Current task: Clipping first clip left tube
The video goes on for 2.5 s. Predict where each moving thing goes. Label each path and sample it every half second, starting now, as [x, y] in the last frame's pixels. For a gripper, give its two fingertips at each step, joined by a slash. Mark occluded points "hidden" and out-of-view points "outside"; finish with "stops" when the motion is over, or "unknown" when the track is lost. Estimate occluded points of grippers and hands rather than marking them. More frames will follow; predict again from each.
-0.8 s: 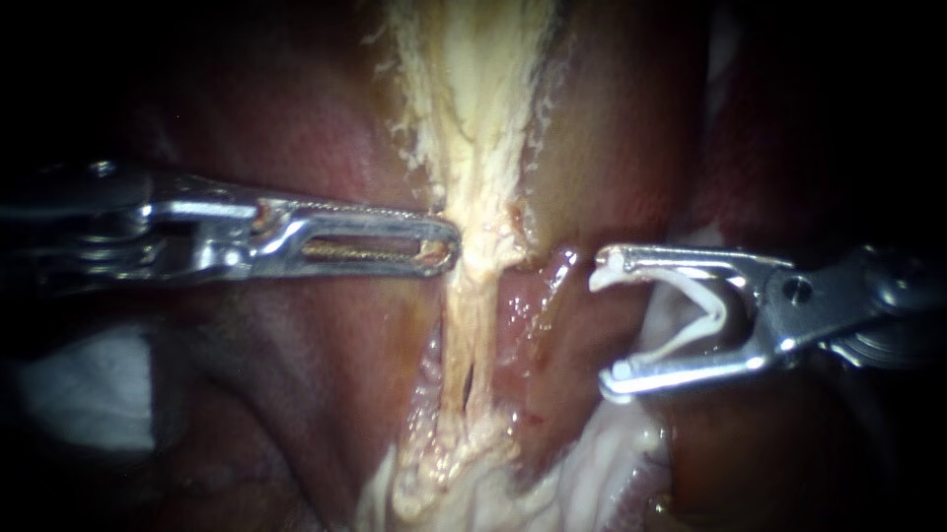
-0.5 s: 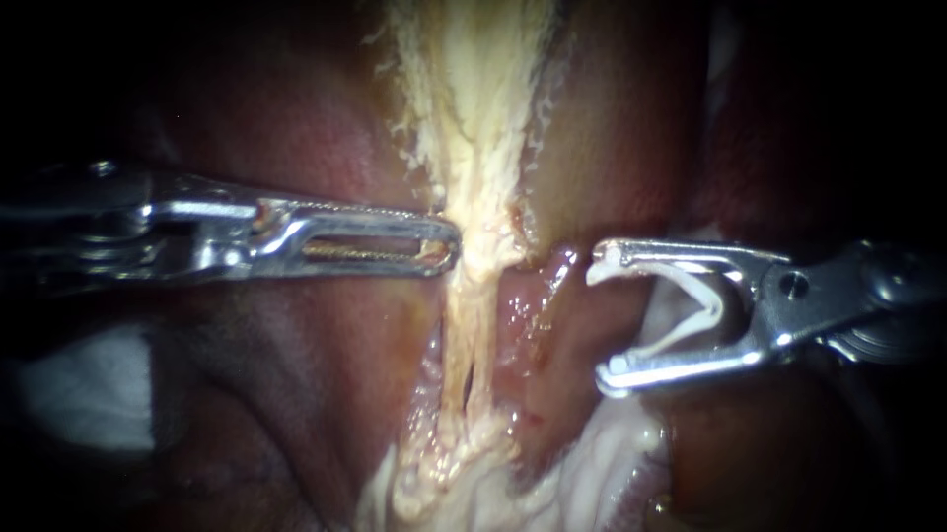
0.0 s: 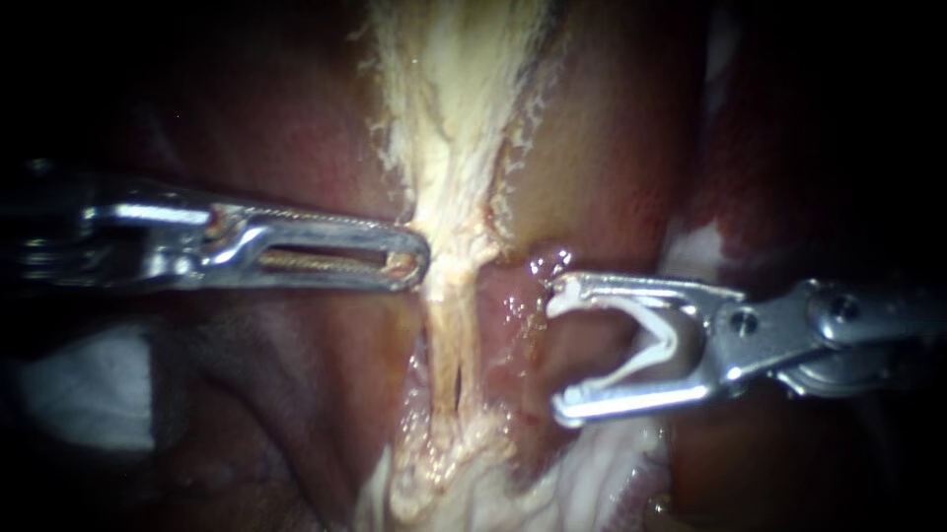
white surgical clip: [617, 344] [494, 414] [456, 409] [439, 434] [411, 446] [391, 442]
pale gallbladder with tubes: [457, 189] [431, 188] [422, 192] stops
left gripper: [429, 260]/[422, 248] [371, 250]/[365, 238] [364, 273]/[357, 260] stops
right gripper: [555, 285]/[558, 411] [442, 368]/[440, 476] [413, 365]/[401, 461] [398, 386]/[381, 488] [367, 404]/[360, 500] [341, 428]/[337, 467]

